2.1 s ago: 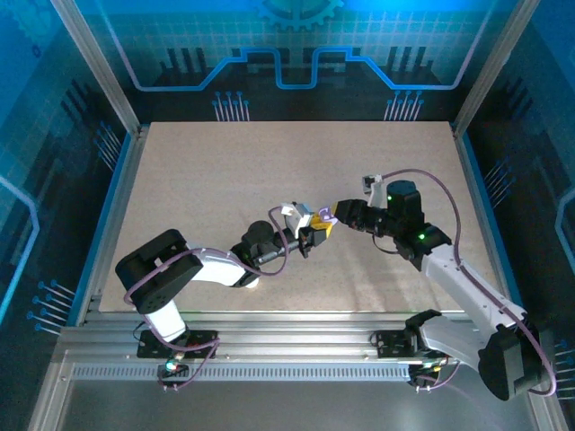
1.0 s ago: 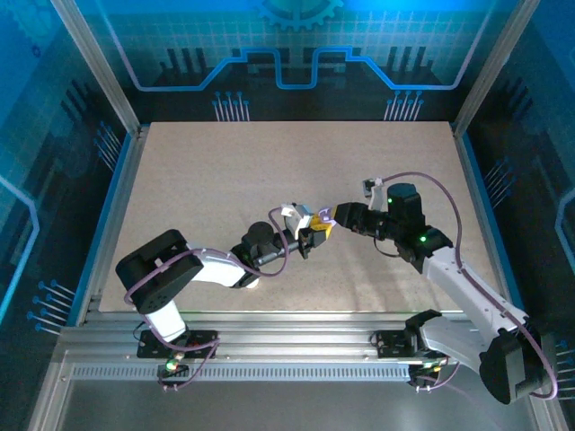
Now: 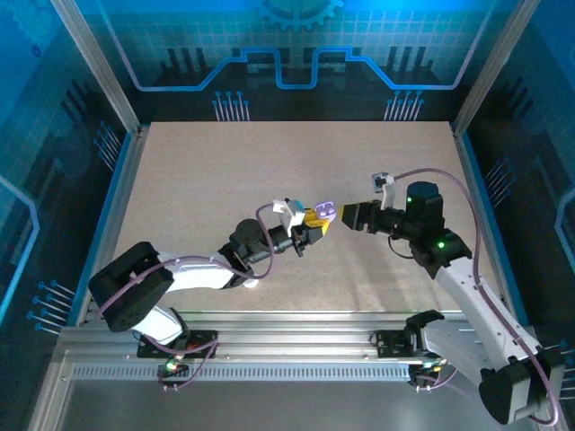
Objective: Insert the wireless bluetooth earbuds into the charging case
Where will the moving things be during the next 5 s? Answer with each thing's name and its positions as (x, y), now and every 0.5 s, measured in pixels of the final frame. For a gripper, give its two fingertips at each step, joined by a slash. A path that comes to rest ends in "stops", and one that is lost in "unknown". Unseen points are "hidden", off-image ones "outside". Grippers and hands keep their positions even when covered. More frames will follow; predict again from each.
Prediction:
purple charging case: (326, 212) (320, 225) (318, 230) (318, 231) (318, 232) (319, 234) (320, 235) (319, 235) (318, 237) (332, 230) (354, 216)
robot's left gripper: (324, 216)/(328, 221) (318, 227)/(320, 233) (316, 235)/(319, 241) (316, 235)/(318, 241) (316, 235)/(319, 242) (318, 235)/(320, 242) (318, 235)/(320, 242) (318, 236)/(320, 242) (318, 237)/(320, 244) (311, 221)/(321, 247) (304, 217)/(318, 241)
robot's right gripper: (339, 209)/(350, 207) (339, 231)/(350, 203) (336, 243)/(341, 212) (324, 247)/(326, 218) (323, 246)/(322, 228) (329, 246)/(328, 228) (330, 244)/(329, 226) (325, 241)/(324, 230) (326, 239)/(325, 233) (333, 234)/(333, 230) (359, 216)/(360, 212)

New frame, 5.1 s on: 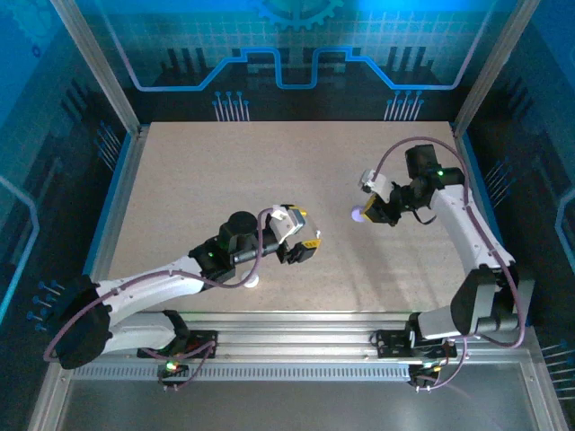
purple charging case: (358, 214) (376, 208) (383, 208) (384, 210) (385, 211) stops
robot's left gripper: (305, 215)/(319, 240) (307, 216)/(321, 239) (309, 214)/(323, 237) (313, 213)/(326, 235) (315, 212)/(329, 234) (317, 212)/(330, 233) (318, 211)/(331, 232) (312, 205)/(327, 225) (255, 195)/(277, 204) (197, 212)/(221, 203) (187, 223)/(209, 211)
robot's right gripper: (364, 213)/(365, 211) (380, 206)/(381, 204) (386, 207)/(388, 205) (385, 209)/(388, 208) (386, 212)/(389, 211) (387, 210)/(392, 209) (388, 208)/(395, 205) (387, 202)/(395, 200) (361, 204)/(373, 199) (318, 225)/(332, 219) (278, 253)/(295, 250)

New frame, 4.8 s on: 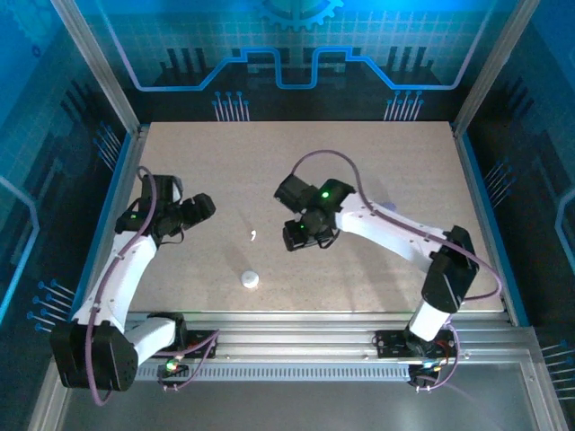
white charging case: (250, 279) (250, 279) (250, 279) (250, 279) (250, 279) (250, 279) (260, 275) (270, 270) (282, 263) (299, 245) (317, 226)
robot's left gripper: (187, 219)/(209, 207) (185, 224)/(207, 210) (183, 224)/(204, 210) (182, 224)/(203, 210) (183, 224)/(204, 210) (183, 224)/(204, 210) (184, 224)/(205, 210) (188, 223)/(208, 210) (205, 216)/(223, 208) (251, 216)/(267, 220) (286, 223)/(298, 238)
robot's right gripper: (294, 244)/(310, 240) (261, 262)/(281, 262) (256, 273)/(274, 281) (246, 272)/(262, 282) (243, 273)/(260, 283) (244, 274)/(258, 284) (245, 276)/(259, 285) (249, 274)/(261, 282) (280, 254)/(293, 262) (314, 226)/(325, 235) (323, 212)/(334, 219)

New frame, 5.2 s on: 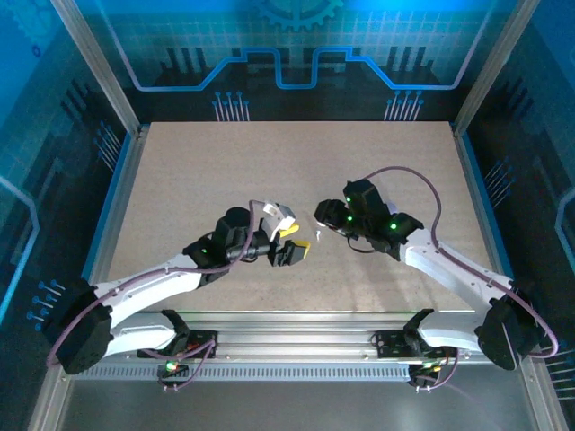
white charging case: (323, 219) (320, 216) (318, 215) hidden hidden hidden (315, 220) (316, 226) stops
robot's left gripper: (298, 228)/(309, 245) (310, 218)/(321, 235) (309, 211)/(321, 226) (312, 214)/(319, 223) (315, 216)/(319, 222) (312, 217)/(316, 222) (315, 221)/(317, 226) (315, 226)/(317, 233) stops
robot's right gripper: (319, 212)/(330, 218) (315, 210)/(325, 216) (313, 211)/(322, 216) (311, 212)/(320, 216) (311, 212)/(322, 217) (312, 211)/(330, 202) (328, 225)/(336, 201) (328, 236)/(329, 211) (328, 234)/(327, 215) (321, 234)/(319, 219) (319, 229)/(318, 223)

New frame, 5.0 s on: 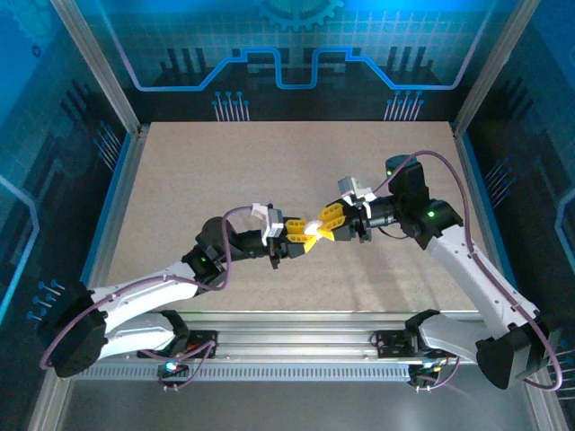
white charging case: (313, 228) (312, 235) (310, 244) (305, 251) (302, 249) (303, 249) (305, 246) (306, 243) (307, 240) (292, 228) (262, 212)
robot's left gripper: (314, 229)/(315, 236) (307, 220)/(313, 244) (301, 231)/(306, 255) (303, 242)/(305, 262) (304, 247)/(305, 258) (304, 248)/(305, 256) (305, 246)/(306, 254) (304, 242)/(306, 250) (305, 242)/(306, 250) (301, 237)/(303, 243) (260, 213)/(264, 217)
robot's right gripper: (319, 229)/(318, 223) (320, 228)/(319, 223) (315, 244)/(315, 239) (309, 249)/(308, 245) (307, 250)/(306, 245) (309, 253)/(307, 236) (310, 251)/(309, 233) (313, 242)/(314, 225) (316, 231)/(319, 214) (321, 223)/(325, 205) (313, 214)/(321, 201)

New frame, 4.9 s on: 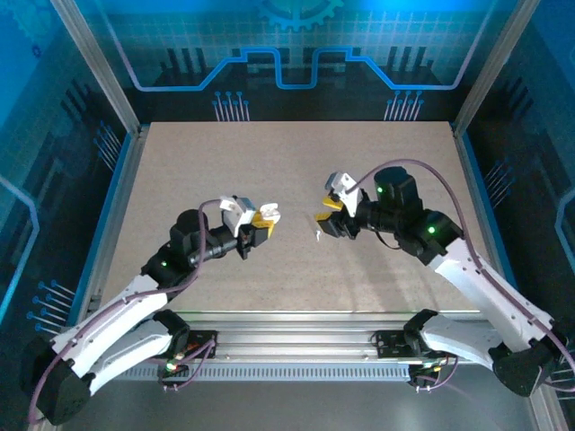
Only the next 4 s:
white charging case: (270, 214) (231, 205) (212, 215) (210, 216) (209, 216) (209, 216) (209, 216) (209, 217) (214, 219)
white earbud: hidden (253, 235) (253, 235) (253, 235) (253, 235) (254, 235) (259, 236) (264, 237) (268, 235)
robot's left gripper: (269, 217)/(273, 222) (231, 209)/(237, 211) (213, 219)/(219, 219) stops
robot's right gripper: (316, 216)/(324, 203) (297, 208)/(309, 201) (273, 224)/(285, 222) (253, 226)/(263, 226) (249, 227)/(258, 227) (251, 232)/(259, 231) (256, 232)/(262, 232) (263, 233)/(268, 232) (265, 233)/(269, 232)

